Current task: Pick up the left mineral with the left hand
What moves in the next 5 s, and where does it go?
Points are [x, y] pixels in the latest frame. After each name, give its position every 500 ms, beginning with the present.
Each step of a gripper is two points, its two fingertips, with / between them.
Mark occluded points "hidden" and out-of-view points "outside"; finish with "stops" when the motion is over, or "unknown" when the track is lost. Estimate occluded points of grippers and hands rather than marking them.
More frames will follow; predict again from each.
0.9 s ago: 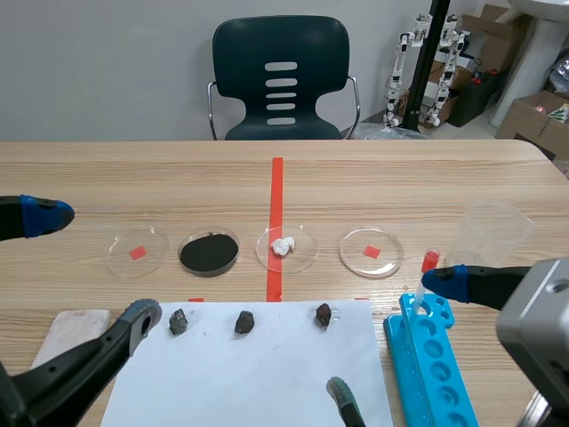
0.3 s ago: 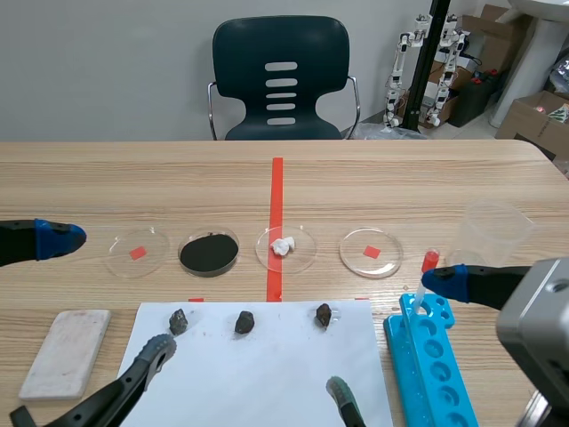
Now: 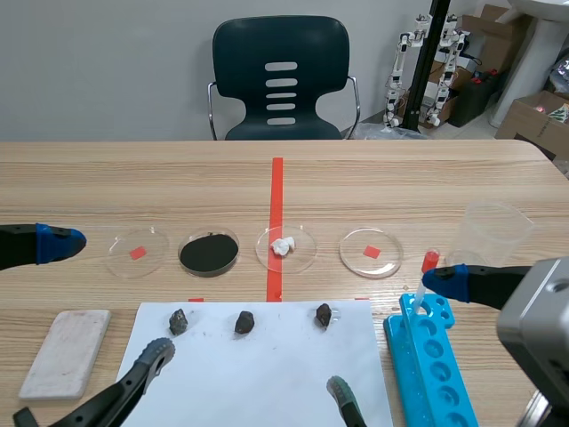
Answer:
robot's left gripper: [85, 251]/[164, 337] [108, 272]/[177, 302] [117, 282]/[187, 287] [113, 309]/[188, 302] [148, 287]/[225, 287] [157, 298]/[230, 303] [147, 319]/[220, 321] [165, 317]/[206, 318] [161, 323]/[198, 323] [173, 322]/[186, 323] [165, 297]/[178, 297]

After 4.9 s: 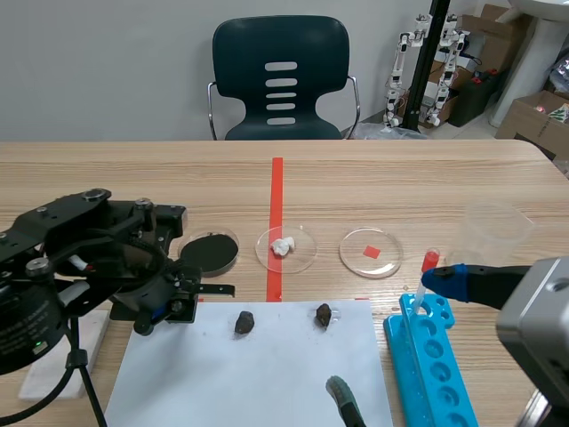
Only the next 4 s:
grey mineral rock: hidden hidden [91, 238] [70, 270] [75, 290] [76, 288] [76, 285] [76, 282] [76, 279]
robot's left gripper: [171, 311]/[184, 310] [113, 253]/[127, 252] [89, 240]/[104, 244] [69, 268]/[85, 278] [75, 286]/[89, 299] [76, 284]/[91, 297] [76, 284]/[91, 297] [76, 282]/[91, 295] [76, 274]/[91, 287]

